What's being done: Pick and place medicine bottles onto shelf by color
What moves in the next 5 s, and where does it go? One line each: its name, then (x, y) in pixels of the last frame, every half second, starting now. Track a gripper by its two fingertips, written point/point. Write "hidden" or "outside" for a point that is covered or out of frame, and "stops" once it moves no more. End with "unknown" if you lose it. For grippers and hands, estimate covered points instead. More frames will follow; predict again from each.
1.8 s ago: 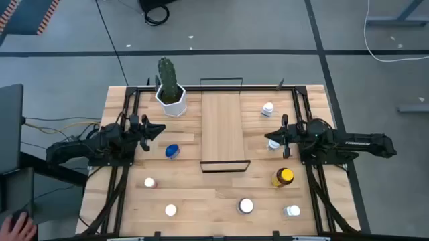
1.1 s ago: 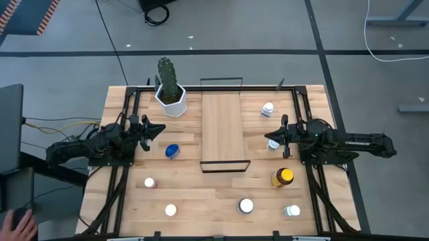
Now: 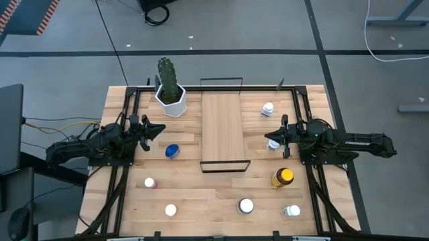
robot's left gripper: (166, 126)/(166, 127) (166, 126)/(167, 127) (164, 121)/(164, 122) (149, 105)/(149, 106) (164, 92)/(164, 93) (176, 89)/(178, 91) (173, 98)/(177, 104) (166, 117)/(171, 123) (165, 133)/(172, 142) (163, 141)/(171, 154) (168, 145)/(176, 159)
robot's right gripper: (264, 135)/(264, 135) (264, 135)/(264, 135) (264, 130)/(264, 130) (265, 130)/(265, 130) (266, 124)/(266, 124) (275, 104)/(275, 104) (253, 88)/(253, 88) (243, 79)/(243, 79) (247, 88)/(248, 87) (251, 100)/(257, 94) (252, 101)/(258, 95)

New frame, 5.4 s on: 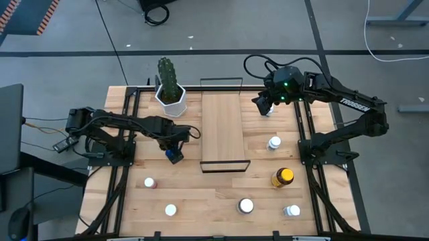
blue-lidded jar: (172, 151) (178, 147) hidden hidden hidden hidden hidden hidden (212, 151) stops
robot's left gripper: (169, 145)/(176, 156) (175, 144)/(179, 151) (196, 126)/(198, 134) (207, 135)/(209, 143) (211, 148)/(212, 157) (212, 146)/(212, 156) (211, 145)/(211, 156) (212, 137)/(212, 149) (206, 118)/(208, 129) (199, 116)/(200, 127) (189, 123)/(191, 131)
robot's right gripper: (252, 101)/(258, 95) (253, 100)/(259, 95) (262, 97)/(268, 93) (276, 103)/(282, 99) (279, 108)/(284, 103) (279, 110)/(284, 105) (279, 110)/(284, 105) (279, 110)/(285, 105) (281, 123)/(289, 119) (275, 140)/(286, 136) (271, 144)/(282, 141)

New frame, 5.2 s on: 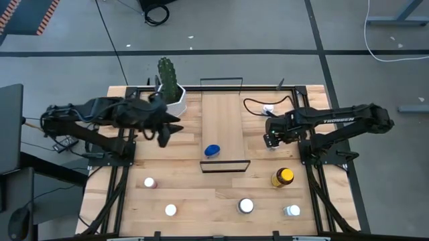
white medicine bottle: (273, 143) hidden (266, 124) (268, 122) stops
robot's right gripper: (274, 144)/(285, 141) (271, 142)/(282, 139) (269, 134)/(279, 131) (266, 129)/(277, 126) (271, 131)/(281, 126) (264, 109)/(275, 107) (264, 111)/(274, 106) (264, 110)/(275, 104) (264, 108)/(275, 103) (264, 110)/(275, 106) (264, 110)/(275, 106)

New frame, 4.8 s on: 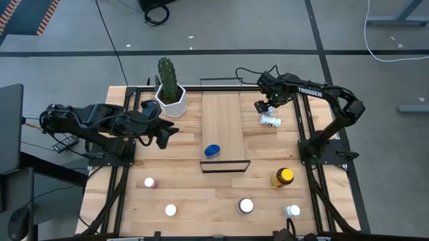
white medicine bottle: (270, 121) (270, 121) (271, 123) (273, 126) (277, 129) (283, 133) (285, 134) (284, 133) (280, 131) stops
white bottle with blue label: (267, 110) (267, 110) (267, 110) hidden (237, 134) (232, 144) (231, 145) (232, 147) hidden hidden hidden
robot's right gripper: (264, 110)/(275, 106) (265, 110)/(273, 107) (260, 113)/(267, 110) (247, 116)/(252, 111) (237, 137)/(243, 133) (237, 144)/(242, 140) (235, 147)/(240, 141) (237, 152)/(242, 145) (236, 153)/(241, 147) (235, 155)/(241, 148) (235, 157)/(242, 149)

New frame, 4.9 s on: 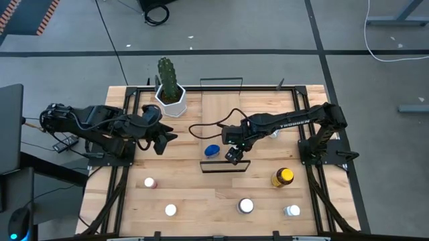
pink bottle with white cap: (151, 183) (151, 183) (151, 183) hidden hidden hidden hidden hidden hidden hidden (182, 140)
robot's left gripper: (174, 130)/(178, 136) (161, 140)/(166, 147) (154, 160)/(156, 169) (147, 170)/(149, 184) (143, 172)/(148, 187) (141, 175)/(150, 188) (142, 175)/(154, 186) (146, 177)/(157, 187) (147, 181)/(154, 187) (150, 180)/(157, 185) (169, 150)/(174, 156)
robot's right gripper: (235, 156)/(241, 148) (238, 146)/(246, 139) (244, 138)/(252, 130) (253, 131)/(261, 125) (264, 122)/(272, 115) (267, 121)/(274, 112) stops

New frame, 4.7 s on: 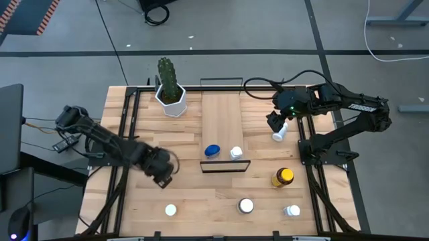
pink bottle with white cap: hidden (182, 140) hidden hidden hidden hidden (210, 135) stops
robot's left gripper: (156, 172)/(162, 177) (178, 134)/(181, 141) (201, 110)/(204, 117) (208, 121)/(210, 128) (211, 127)/(214, 134) (210, 129)/(212, 137) (209, 130)/(211, 138) (209, 127)/(212, 138) (211, 119)/(216, 134) (207, 110)/(214, 124) (204, 106)/(208, 121)
robot's right gripper: (267, 117)/(274, 109) (268, 117)/(276, 107) (274, 112)/(284, 105) (277, 114)/(286, 107) (277, 116)/(286, 108) (277, 116)/(286, 108) (277, 116)/(286, 108) (277, 117)/(286, 109) (276, 118)/(286, 112) (279, 131)/(289, 125) (278, 127)/(289, 126)

